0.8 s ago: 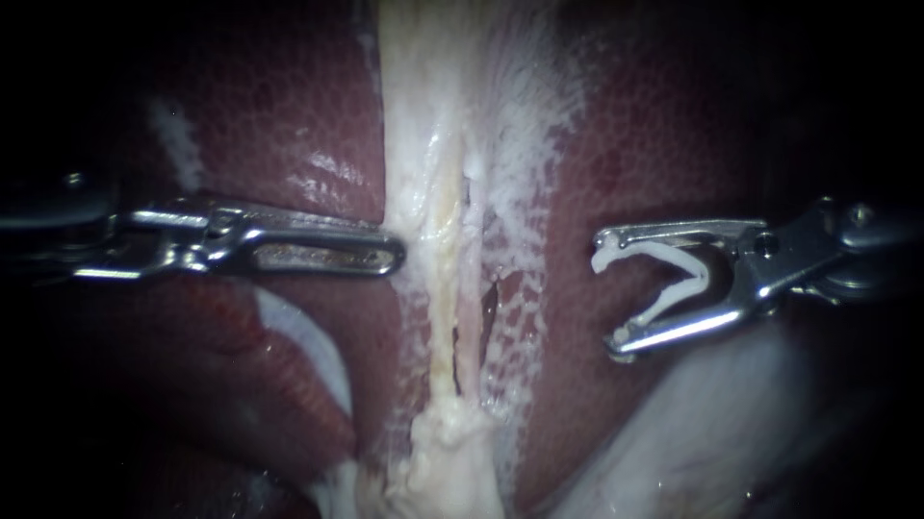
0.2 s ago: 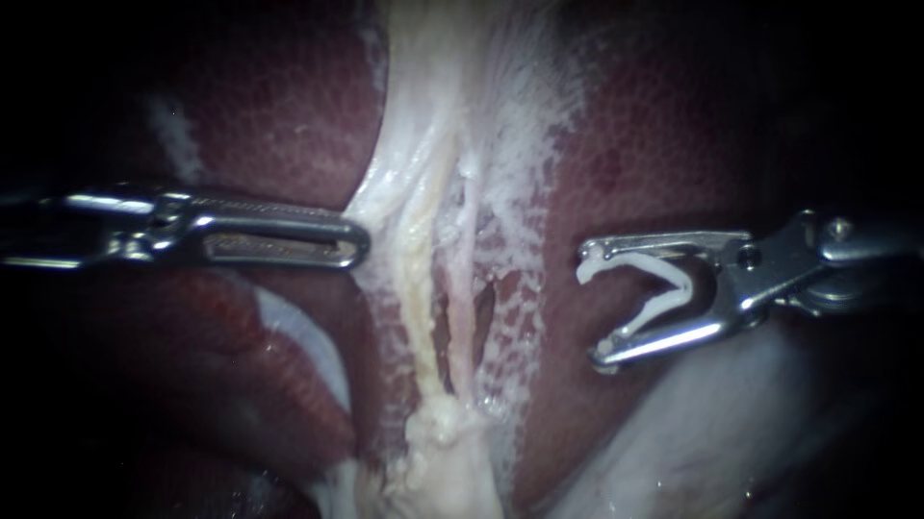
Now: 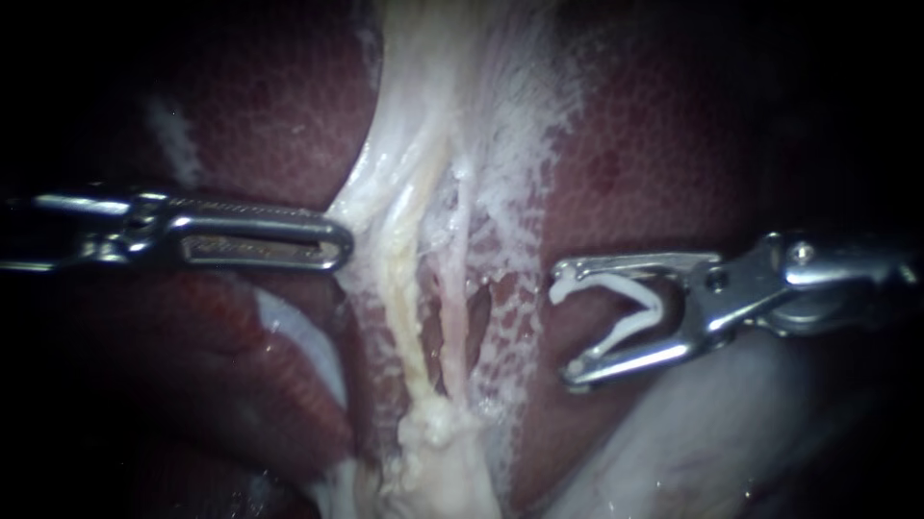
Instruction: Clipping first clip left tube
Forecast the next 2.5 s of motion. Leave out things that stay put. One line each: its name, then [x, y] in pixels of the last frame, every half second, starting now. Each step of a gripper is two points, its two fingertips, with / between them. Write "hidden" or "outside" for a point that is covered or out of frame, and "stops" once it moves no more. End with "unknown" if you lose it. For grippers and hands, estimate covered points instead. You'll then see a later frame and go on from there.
white surgical clip: [609, 317] [517, 375] [486, 377] [457, 383] [434, 403] [410, 422]
left gripper: [351, 248]/[348, 241] [346, 258]/[344, 252] [347, 262]/[344, 255] stops
right gripper: [554, 270]/[566, 383] [471, 332]/[472, 431] [443, 337]/[441, 432] [416, 346]/[411, 435] [394, 369]/[387, 450] [372, 392]/[362, 464]

